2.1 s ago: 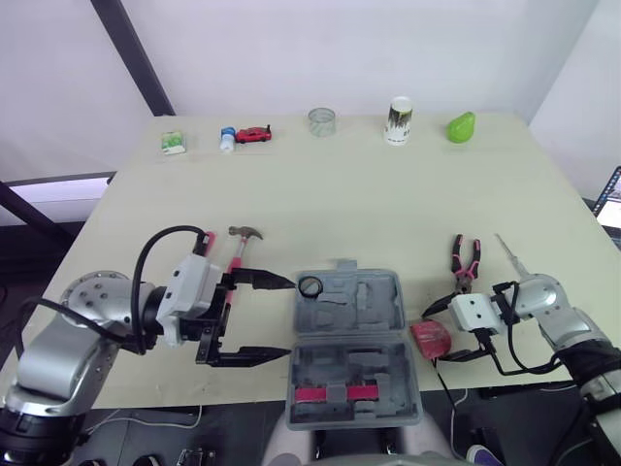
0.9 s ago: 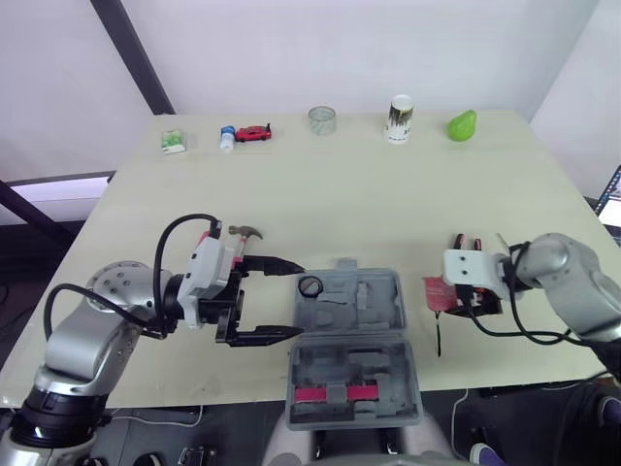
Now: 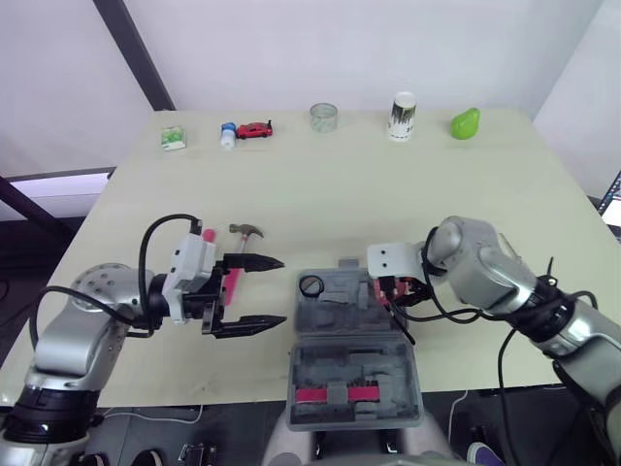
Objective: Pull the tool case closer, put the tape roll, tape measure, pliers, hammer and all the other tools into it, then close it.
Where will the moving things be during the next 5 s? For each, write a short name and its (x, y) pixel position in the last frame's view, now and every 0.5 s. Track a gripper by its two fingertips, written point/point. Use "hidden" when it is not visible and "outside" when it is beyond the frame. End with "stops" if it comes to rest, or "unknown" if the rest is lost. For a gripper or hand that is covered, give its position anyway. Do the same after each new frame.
left gripper: (284, 265)/(287, 318) (281, 266)/(284, 318) (277, 266)/(280, 318) (275, 267)/(278, 318) (276, 267)/(278, 318) (275, 268)/(278, 320) (273, 269)/(276, 321) (270, 266)/(273, 319) (269, 265)/(272, 317) (265, 265)/(272, 316) (231, 279)/(250, 316)
right gripper: (383, 278)/(385, 305) (383, 276)/(385, 303) (383, 273)/(385, 301) (383, 267)/(384, 294) (383, 251)/(378, 278) (381, 255)/(375, 279) (379, 261)/(374, 283) (375, 266)/(371, 290) (371, 272)/(369, 295) (376, 273)/(371, 295) (429, 280)/(418, 299)

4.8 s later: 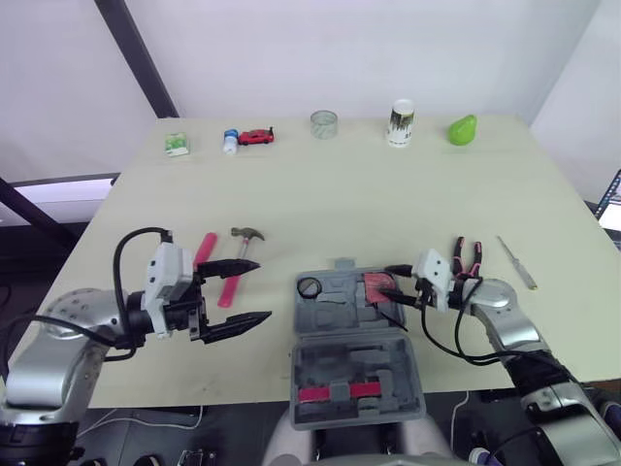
pink and black pliers: (466, 270) (466, 270) (466, 270) (466, 270) (466, 270) (466, 270) (464, 269) (461, 268) (461, 261) (425, 268) (358, 298)
left gripper: (260, 266)/(272, 313) (186, 298)/(217, 322) (116, 339)/(155, 348) (139, 316)/(175, 333) (237, 270)/(256, 312) (288, 262)/(292, 316) (310, 262)/(307, 322) (310, 263)/(308, 324) (303, 257)/(303, 316) (280, 258)/(281, 312) (250, 273)/(248, 325)
right gripper: (384, 269)/(378, 291) (497, 297)/(478, 312) (606, 337)/(565, 346) (574, 327)/(536, 339) (497, 289)/(464, 301) (482, 289)/(457, 293) (472, 288)/(456, 290) (469, 286)/(457, 288) (473, 278)/(461, 282) (444, 277)/(436, 288) (384, 292)/(380, 311)

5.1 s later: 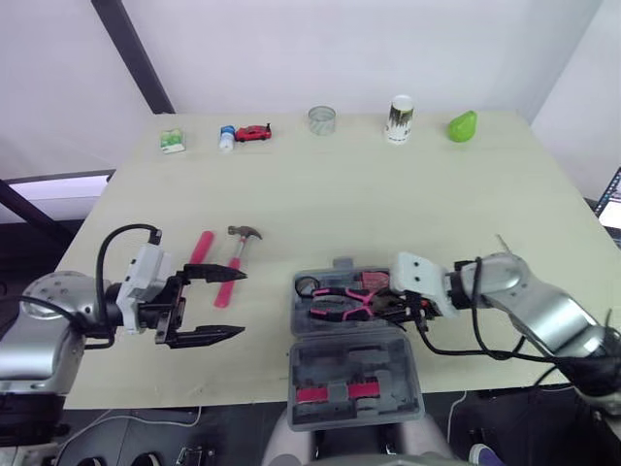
pink and black pliers: (352, 304) (343, 313) (335, 315) stops
left gripper: (247, 277)/(244, 329) (242, 285)/(240, 337) (241, 282)/(240, 334) (243, 284)/(241, 337) (245, 286)/(245, 338) (248, 288)/(250, 339) (251, 289)/(254, 341) (194, 311)/(212, 344) (136, 333)/(170, 348) (140, 327)/(174, 343) (207, 316)/(231, 345)
right gripper: (377, 295)/(375, 314) (369, 304)/(368, 318) (361, 306)/(360, 320) (363, 306)/(362, 321) (355, 304)/(356, 319) (348, 303)/(350, 317) (341, 302)/(344, 316) (459, 316)/(444, 327) (578, 329)/(544, 338) (576, 329)/(543, 344) (500, 314)/(480, 340)

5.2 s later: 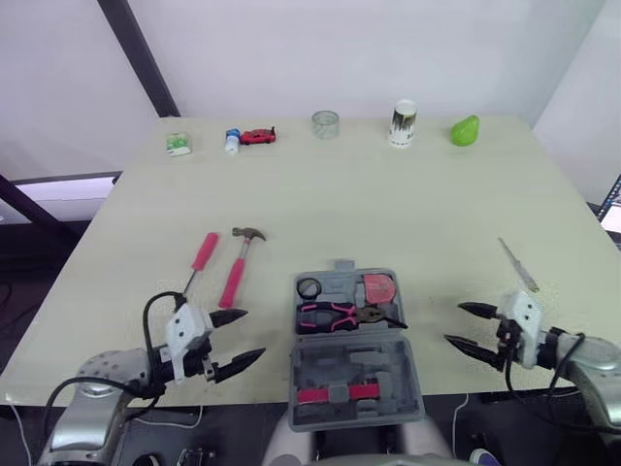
gray tool case: (351, 347) (353, 346) (355, 345) (357, 343) (358, 334) (359, 326) (357, 314) (352, 304) (349, 303) stops
pink tape measure: (377, 288) (380, 288) (382, 288) (384, 286) (385, 280) (386, 274) (385, 266) (381, 258) (377, 256) stops
pink and black pliers: (339, 317) (341, 316) (343, 316) (345, 314) (347, 307) (348, 299) (347, 290) (342, 281) (339, 279) stops
black tape roll: (307, 288) (309, 288) (311, 287) (314, 285) (316, 278) (319, 272) (319, 263) (315, 255) (311, 254) stops
left gripper: (247, 312)/(265, 349) (262, 322)/(274, 347) (277, 332)/(282, 345) (291, 339)/(291, 342) (299, 329)/(299, 332) (307, 319)/(307, 322) (310, 306)/(310, 309) (306, 297)/(306, 300) (303, 296)/(303, 299) stops
right gripper: (458, 305)/(444, 336) (438, 314)/(429, 335) (418, 324)/(414, 335) (402, 330)/(402, 333) (402, 322)/(402, 325) (402, 315)/(402, 318) (400, 306)/(400, 309) (394, 296)/(394, 299) (391, 293)/(391, 296) stops

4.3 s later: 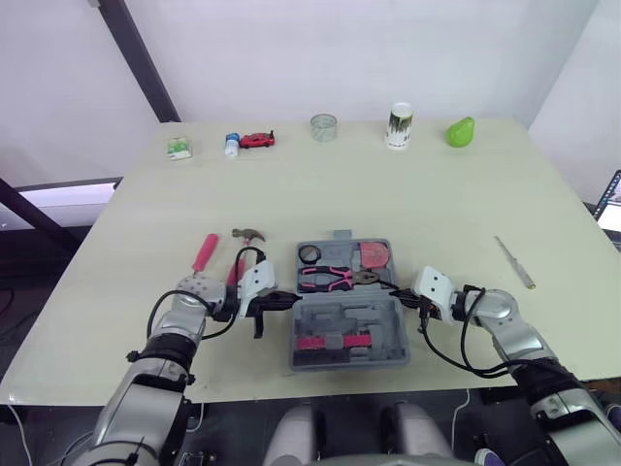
left gripper: (302, 297)/(302, 300) (301, 298)/(301, 301) (299, 299)/(299, 302) (298, 300)/(298, 303) (296, 302)/(296, 304) (295, 304)/(295, 307) (295, 305)/(295, 308) (295, 304)/(295, 307) (271, 301)/(271, 304) (194, 321)/(216, 331) (155, 331)/(192, 347)
right gripper: (389, 292)/(389, 295) (388, 293)/(388, 296) (387, 295)/(387, 298) (386, 295)/(386, 298) (384, 295)/(384, 298) (382, 295)/(382, 298) (384, 295)/(384, 298) (392, 295)/(392, 298) (423, 288)/(422, 291) (517, 297)/(504, 303) (569, 306)/(545, 317)

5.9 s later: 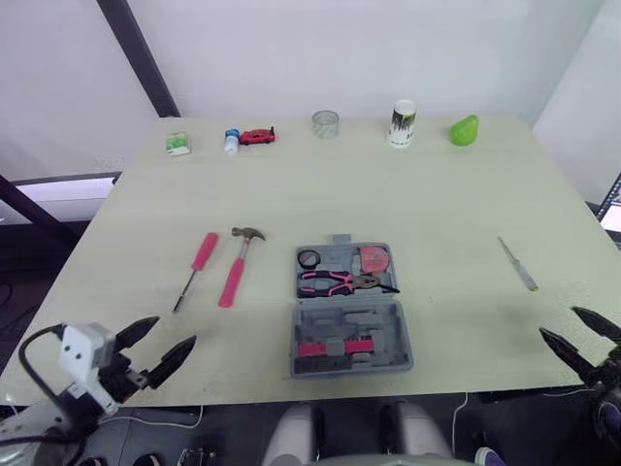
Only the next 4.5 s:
clear tester screwdriver: (517, 262) (517, 262) (517, 262) (517, 262) (514, 263) (502, 269) (467, 296) (442, 314) stops
left gripper: (159, 317)/(196, 336) (204, 293)/(236, 322) (249, 269)/(276, 309) (275, 270)/(284, 324) (282, 264)/(287, 325) (280, 266)/(282, 328) (279, 268)/(277, 331) (281, 270)/(277, 333) (282, 272)/(278, 333) (282, 267)/(280, 327)
right gripper: (572, 308)/(540, 328) (552, 277)/(519, 296) (532, 247)/(499, 263) (524, 252)/(491, 261) (518, 260)/(494, 266) (508, 268)/(491, 274) (474, 297)/(462, 301) (454, 322)/(439, 329) (464, 294)/(443, 312) (453, 277)/(450, 312)

